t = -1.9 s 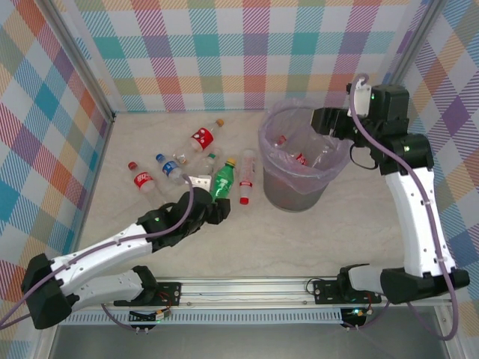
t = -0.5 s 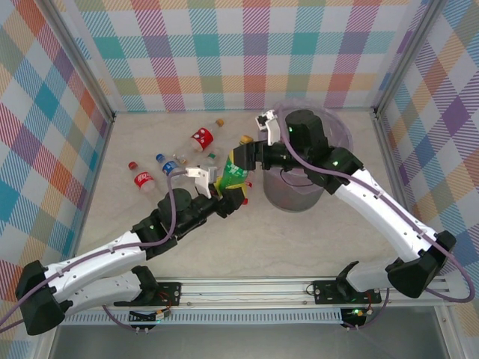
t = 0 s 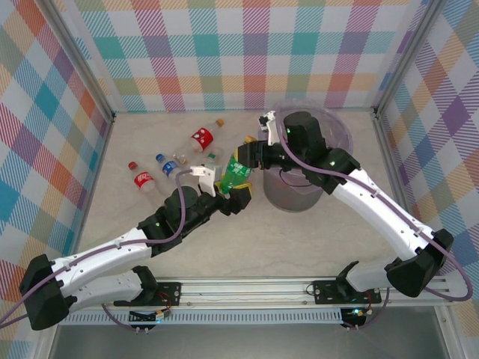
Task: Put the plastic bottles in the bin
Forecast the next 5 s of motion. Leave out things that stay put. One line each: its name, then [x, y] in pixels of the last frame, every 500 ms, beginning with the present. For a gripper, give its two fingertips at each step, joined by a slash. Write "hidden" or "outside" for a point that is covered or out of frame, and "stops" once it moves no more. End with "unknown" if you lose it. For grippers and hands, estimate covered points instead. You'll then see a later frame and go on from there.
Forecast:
green bottle with yellow cap: [237, 167] [290, 132] [329, 111] [314, 138] [299, 157] [295, 161] [295, 161] [295, 161] [295, 161] hidden hidden
robot's left gripper: [231, 177]/[250, 185] [199, 186]/[224, 186] [179, 211]/[205, 204] [182, 209]/[206, 203] [135, 203]/[160, 187] [139, 210]/[160, 193] [145, 207]/[165, 191] [151, 208]/[164, 194] [152, 196]/[163, 185] [185, 184]/[196, 180] [236, 189]/[246, 192]
robot's right gripper: [236, 153]/[246, 151] [262, 110]/[273, 109] [333, 93]/[346, 94] [310, 129]/[322, 131] [310, 120]/[330, 124] [315, 147]/[332, 148] [316, 165]/[332, 167] [320, 170]/[341, 171] [322, 176]/[343, 178] [279, 157]/[298, 153] [248, 159]/[267, 152]

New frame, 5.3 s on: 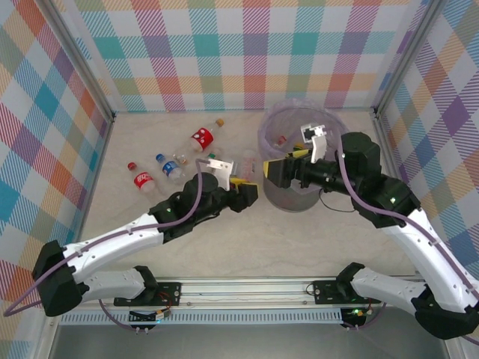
cola bottle with red cap: [147, 186] [147, 186] [147, 187] [148, 188] [165, 177] [209, 178] [225, 173] [232, 156] [273, 103] [285, 108] [287, 130]
robot's left gripper: [246, 182]/[258, 186] [122, 204]/[142, 183] [147, 205]/[166, 188] [149, 205]/[161, 195] [169, 195]/[180, 189] [212, 193]/[221, 195] [227, 187]/[236, 192] [224, 174]/[244, 184] [202, 190]/[227, 192] [196, 197]/[222, 198] [198, 193]/[222, 191]
robot's right gripper: [265, 164]/[285, 156] [275, 174]/[297, 166] [294, 181]/[316, 172] [289, 177]/[313, 170] [217, 162]/[238, 154] [209, 161]/[227, 153] [212, 159]/[231, 153] [221, 147]/[235, 143] [269, 77]/[288, 72] [310, 88]/[328, 86] [285, 118]/[300, 118]

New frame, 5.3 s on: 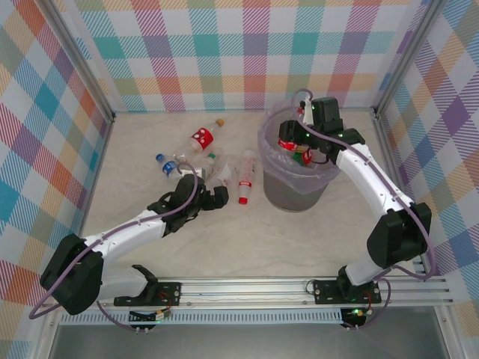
small bottle with blue label and cap: [171, 170] [171, 170] [171, 170] [171, 170] [171, 170] [171, 170] hidden hidden hidden hidden [234, 171]
robot's left gripper: [198, 194]/[222, 191] [196, 190]/[220, 186] [190, 187]/[214, 181] [178, 188]/[202, 178] [151, 181]/[170, 163] [163, 183]/[179, 165] [168, 188]/[180, 175] [162, 187]/[177, 175] [162, 184]/[174, 176] [173, 176]/[187, 171] [224, 182]/[234, 186]
robot's right gripper: [282, 131]/[297, 132] [284, 122]/[307, 125] [289, 129]/[305, 131] [306, 136]/[324, 139] [313, 165]/[331, 169] [312, 169]/[331, 171] [310, 170]/[330, 172] [310, 170]/[329, 172] [310, 170]/[330, 172] [310, 162]/[328, 163] [248, 165]/[265, 162]

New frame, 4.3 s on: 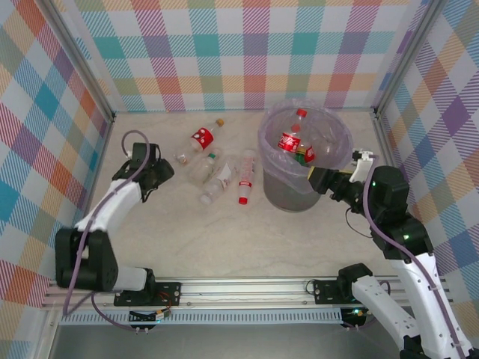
small bottle with blue label and cap: hidden hidden [238, 165] [248, 152] [259, 139] [280, 142] [302, 144] [312, 150] [308, 160] stops
robot's left gripper: [154, 179]/[167, 171] [209, 182]/[221, 183] [232, 184]/[242, 188] [241, 182]/[250, 187] [232, 173]/[249, 180] [211, 191]/[236, 192] [197, 193]/[223, 192] [217, 190]/[239, 187] [238, 179]/[257, 176] [236, 185]/[253, 181] [239, 185]/[251, 183]
robot's right gripper: [311, 169]/[331, 171] [270, 165]/[287, 163] [241, 163]/[258, 160] [240, 161]/[252, 160] [251, 132]/[263, 129] [333, 90]/[350, 92] [317, 120]/[332, 122] [317, 121]/[340, 124] [326, 146]/[349, 146] [331, 163]/[354, 163] [332, 167]/[355, 167]

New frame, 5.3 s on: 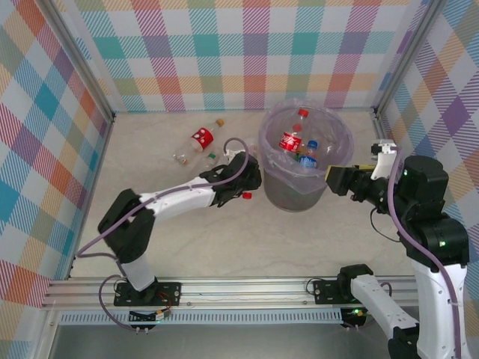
slim clear bottle with red cap: [249, 168] [239, 172] [232, 175] [246, 171] [261, 167] [288, 152] [338, 117] [316, 124] [297, 138] [296, 147] [295, 148]
robot's left gripper: [243, 178]/[255, 176] [212, 183]/[224, 182] [227, 189]/[237, 191] [248, 194]/[257, 200] [249, 191]/[261, 198] [237, 182]/[257, 192] [248, 149]/[271, 149] [244, 149]/[265, 147] [257, 151]/[273, 148] [259, 151]/[274, 149] [245, 144]/[272, 146]
robot's right gripper: [329, 167]/[351, 166] [301, 157]/[318, 157] [251, 163]/[273, 159] [252, 158]/[274, 156] [256, 156]/[269, 155] [300, 110]/[315, 109] [350, 87]/[369, 87] [315, 93]/[329, 93] [294, 124]/[306, 125] [287, 132]/[306, 135] [310, 134]/[336, 138]

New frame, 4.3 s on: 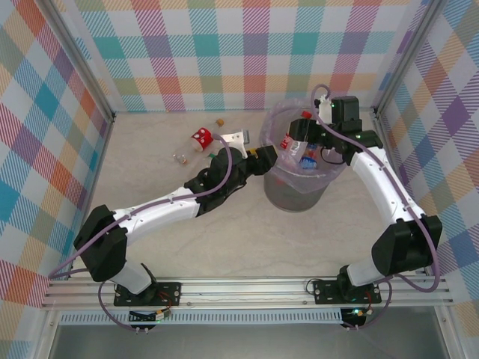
clear bottle with white label and cap: hidden hidden [217, 178] [217, 178] [217, 178] [217, 178] [217, 179] [219, 180] [222, 184] [224, 191] [227, 195]
robot's left gripper: [259, 150]/[274, 148] [252, 150]/[277, 150] [188, 146]/[217, 142] [183, 173]/[208, 170] [195, 182]/[216, 180] [197, 183]/[219, 184] [201, 187]/[219, 188] [208, 184]/[222, 186] [209, 191]/[225, 193] [209, 195]/[227, 197] [210, 194]/[235, 198]
robot's right gripper: [290, 130]/[305, 132] [302, 126]/[329, 129] [309, 167]/[329, 169] [309, 168]/[328, 167] [310, 169]/[331, 168] [306, 166]/[325, 166] stops

